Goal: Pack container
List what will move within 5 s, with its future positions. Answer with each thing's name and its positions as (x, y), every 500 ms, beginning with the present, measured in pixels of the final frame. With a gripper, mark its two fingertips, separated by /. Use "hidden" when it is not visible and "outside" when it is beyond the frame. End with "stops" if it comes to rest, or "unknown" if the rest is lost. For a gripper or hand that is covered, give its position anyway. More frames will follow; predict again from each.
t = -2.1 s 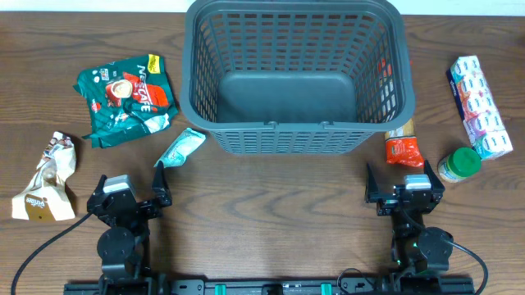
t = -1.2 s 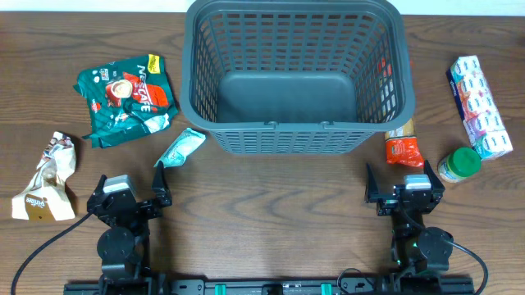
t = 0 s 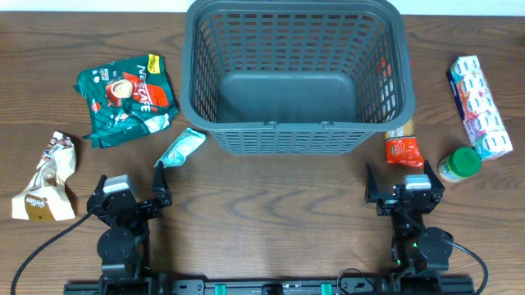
robot's right gripper: (373, 165)/(418, 162) (373, 165)/(418, 162) (373, 165)/(418, 162) (405, 153)/(455, 162) (486, 82)/outside outside outside (499, 70)/outside (484, 88)/(523, 92) (478, 101)/(514, 107) (467, 109)/(501, 115)

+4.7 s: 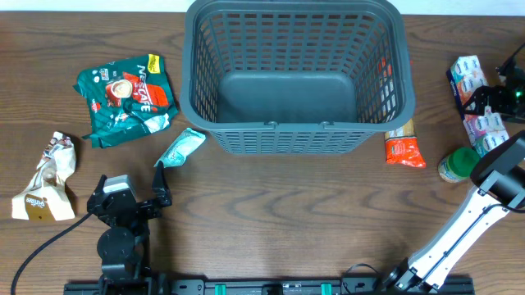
Kleenex tissue multipack: (480, 107) (480, 107) (480, 107) (478, 107) (480, 105) (510, 60) (448, 40) (361, 29) (314, 55) (283, 79) (285, 93)
robot's right gripper: (467, 110)/(500, 117) (468, 109)/(501, 115) (460, 121)/(493, 126) (461, 122)/(484, 126) (474, 122)/(477, 123) (508, 76)/(512, 77) outside (349, 34)/(353, 29) (317, 76)/(320, 72) (286, 101)/(288, 97) (296, 115)/(297, 112)

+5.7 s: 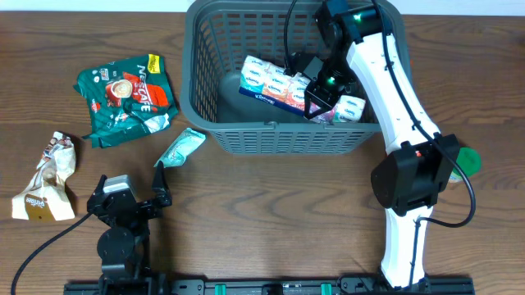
orange spaghetti packet: (399, 113) (399, 113) (399, 113) (399, 113) (399, 113) (399, 113) (399, 113) (399, 113) (399, 113) (403, 111) (411, 105)
robot's right gripper: (310, 110)/(313, 106) (304, 115)/(313, 101) (313, 66)/(348, 37) (475, 44)/outside (444, 73)/(497, 80) (408, 102)/(449, 106) (394, 126)/(430, 130) (392, 117)/(426, 118) (383, 108)/(419, 107) (378, 118)/(412, 120) (397, 114)/(398, 114)

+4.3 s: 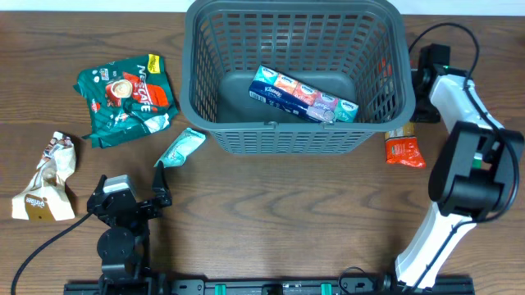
orange spaghetti packet: (399, 113) (408, 107) (416, 101) (449, 63) (435, 36) (396, 32) (318, 61) (309, 70) (303, 81) (298, 93) (292, 113)
robot's right gripper: (379, 118)/(413, 119) (395, 116)/(397, 116) (405, 116)/(405, 116) (451, 66)/(452, 66) (492, 25)/(493, 25) (358, 35)/(359, 35) (333, 71)/(334, 70) (323, 79)/(324, 78) (311, 92)/(312, 91) (306, 101)/(307, 100) (296, 115)/(310, 83)

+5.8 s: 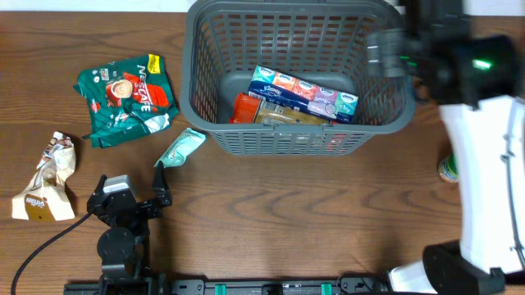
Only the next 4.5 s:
small jar with green lid: (459, 165) (459, 165) (459, 165) (459, 165) (459, 165) (459, 165) (459, 165) (460, 167) (461, 169) (470, 151)
robot's right gripper: (393, 49)/(450, 47) (508, 94)/outside (490, 127)/outside (464, 154)/(492, 188) (455, 146)/(483, 179) (443, 153)/(469, 184) (447, 150)/(469, 178) (451, 156)/(473, 186) (458, 163)/(468, 177) (458, 154)/(469, 168)

